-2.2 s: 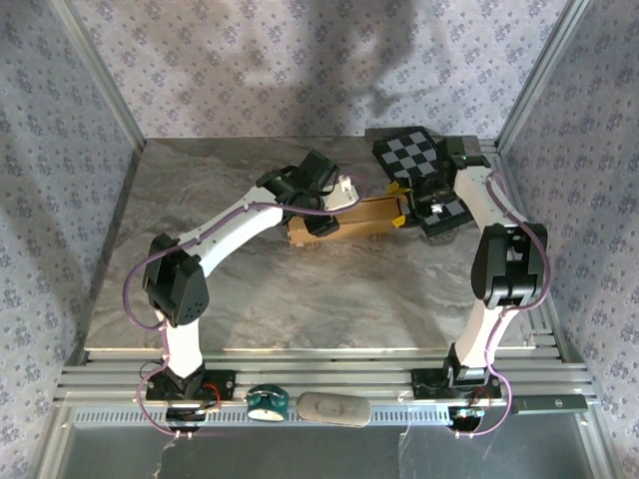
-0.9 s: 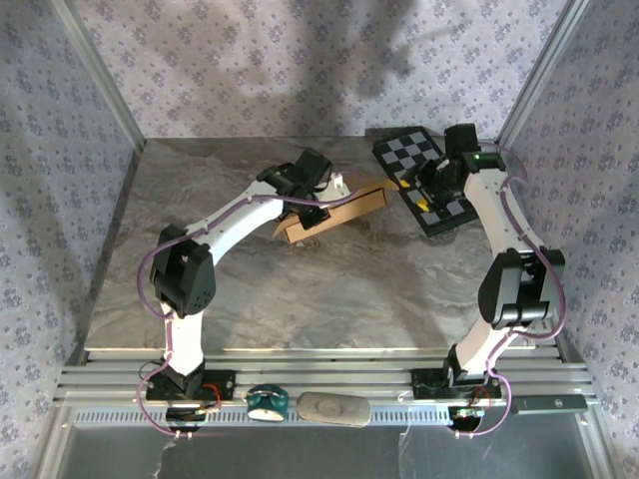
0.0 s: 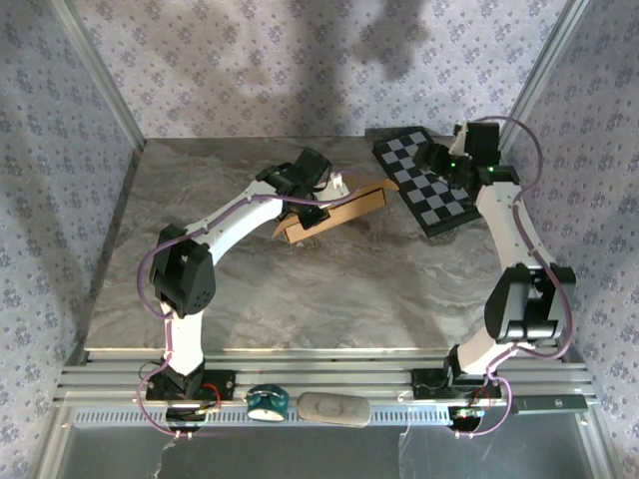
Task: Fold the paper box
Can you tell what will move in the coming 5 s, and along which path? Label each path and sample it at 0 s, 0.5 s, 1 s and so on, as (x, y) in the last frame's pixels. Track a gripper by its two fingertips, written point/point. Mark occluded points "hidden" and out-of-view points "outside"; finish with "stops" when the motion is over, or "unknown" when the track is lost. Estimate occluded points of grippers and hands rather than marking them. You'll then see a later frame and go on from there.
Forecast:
brown cardboard box: (333, 211) (333, 211) (338, 209) (343, 207) (351, 203) (354, 207) (344, 219) (335, 220) (327, 221) stops
robot's left gripper: (318, 213)/(318, 214) (319, 213)/(319, 214) (320, 215)/(320, 216) (324, 215)/(325, 215) (342, 206)/(342, 206) (349, 212)/(350, 212) (332, 223)/(338, 224) (321, 217)/(330, 221) (311, 209)/(319, 214) (307, 205)/(308, 206) (303, 202)/(304, 202)
robot's right gripper: (418, 158)/(434, 169) (387, 214)/(390, 220) (380, 217)/(382, 222) (371, 210)/(372, 215) (371, 202)/(371, 206) (375, 216)/(376, 219) (358, 215)/(359, 218) (348, 207)/(349, 210) (339, 209)/(340, 212) (355, 206)/(356, 210) (394, 158)/(409, 160)

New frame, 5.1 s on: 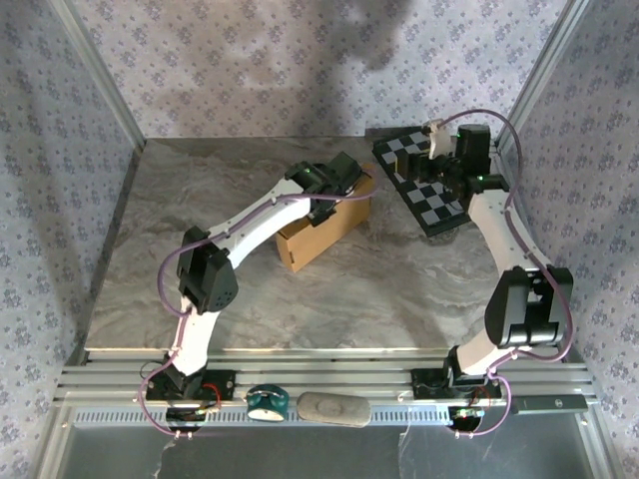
brown cardboard box: (324, 222) (329, 222) (332, 223) (333, 223) (335, 223) (335, 221) (334, 217) (332, 214) (332, 213) (331, 211) (329, 208)
robot's left gripper: (308, 204)/(308, 205) (312, 204)/(312, 205) (316, 204)/(316, 205) (318, 205)/(318, 205) (318, 201)/(320, 209) (315, 185)/(327, 206) (295, 176)/(317, 188) (252, 210)/(276, 216) (265, 209)/(283, 213) (273, 204)/(283, 206) (273, 202)/(276, 203)
robot's right gripper: (397, 160)/(413, 157) (389, 190)/(402, 176) (384, 192)/(395, 179) (383, 185)/(391, 176) (385, 183)/(385, 183) (381, 180)/(381, 180) (382, 177)/(382, 177) (381, 175)/(381, 175) stops

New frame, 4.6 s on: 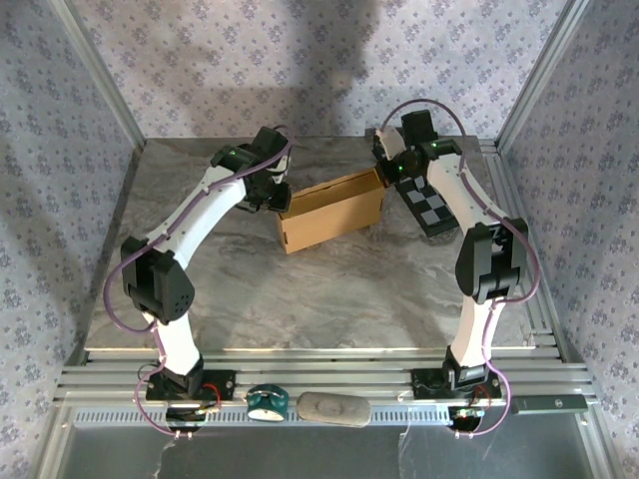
brown cardboard box: (330, 211) (329, 207) (330, 206) (330, 207) (330, 208) (330, 208) (330, 208) (329, 209) (329, 209) (330, 221) (332, 229)
robot's left gripper: (271, 204)/(282, 206) (273, 201)/(275, 202) (275, 195)/(275, 195) (275, 197)/(275, 197) (274, 198)/(274, 198) (274, 198)/(274, 198) (275, 196)/(275, 196) (275, 196)/(275, 196) (275, 194)/(275, 194) (276, 206)/(276, 206) (276, 207)/(276, 207)
robot's right gripper: (379, 173)/(379, 173) (378, 172)/(378, 172) (380, 173)/(380, 173) (378, 174)/(378, 174) (380, 179)/(380, 179) (381, 181)/(381, 181) (380, 180)/(380, 180) (380, 180)/(380, 180) (379, 180)/(379, 180) (379, 191)/(379, 191) (379, 193)/(379, 193)

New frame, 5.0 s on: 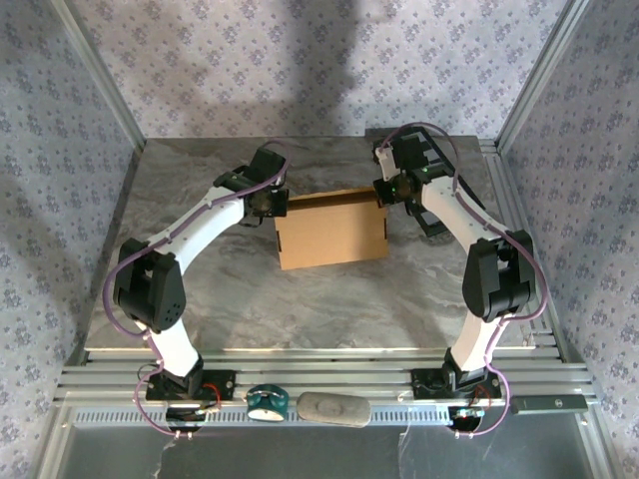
robot's right gripper: (379, 193)/(379, 193) (371, 195)/(381, 192) (369, 190)/(383, 187) (372, 193)/(384, 191) (373, 199)/(385, 197) (373, 202)/(386, 200) (377, 205)/(391, 204) (392, 193)/(407, 200) (382, 200)/(389, 225) (384, 196)/(389, 225) (381, 200)/(385, 224)

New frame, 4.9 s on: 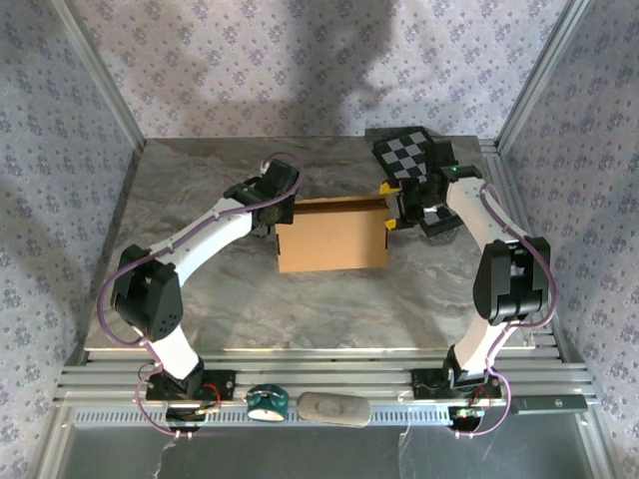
brown cardboard box: (332, 235) (331, 236) (330, 237) (330, 238) (329, 238) (327, 238) (328, 242) (329, 243) (331, 243) (332, 242) (340, 245)
robot's left gripper: (276, 209)/(276, 209) (276, 210)/(276, 210) (275, 208)/(275, 208) (275, 208)/(277, 208) (274, 205)/(289, 204) (260, 205)/(273, 191) (269, 227)/(277, 207) (271, 231)/(275, 216) (274, 222)/(274, 221) (275, 215)/(275, 215) (278, 204)/(278, 204)
robot's right gripper: (381, 197)/(386, 222) (381, 204)/(384, 223) (381, 207)/(384, 221) stops

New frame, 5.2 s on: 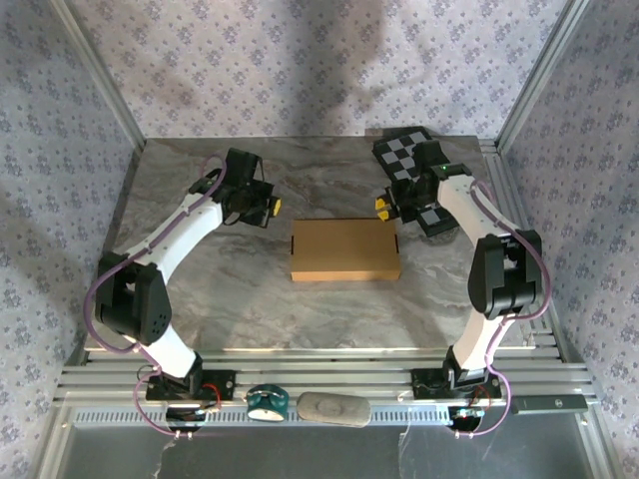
brown cardboard box: (345, 249) (345, 249) (340, 246) (334, 243) (330, 241) (330, 241) (329, 239) (324, 202) (322, 204) (323, 226) (324, 241)
robot's left gripper: (276, 207)/(276, 207) (272, 223)/(279, 218) (270, 256)/(276, 251) (272, 255)/(277, 252) (251, 221)/(261, 209) (262, 224)/(274, 206) (277, 225)/(286, 212) (274, 207)/(280, 196) (260, 151)/(269, 142) (262, 221)/(270, 214) (264, 241)/(273, 233)
robot's right gripper: (378, 209)/(379, 214) (404, 219)/(413, 229) (409, 252)/(416, 258) (393, 250)/(399, 254) (394, 207)/(409, 220) (376, 207)/(390, 222) (370, 212)/(380, 223) (370, 189)/(376, 195) (365, 140)/(372, 144) (367, 208)/(375, 212) (370, 230)/(383, 234)

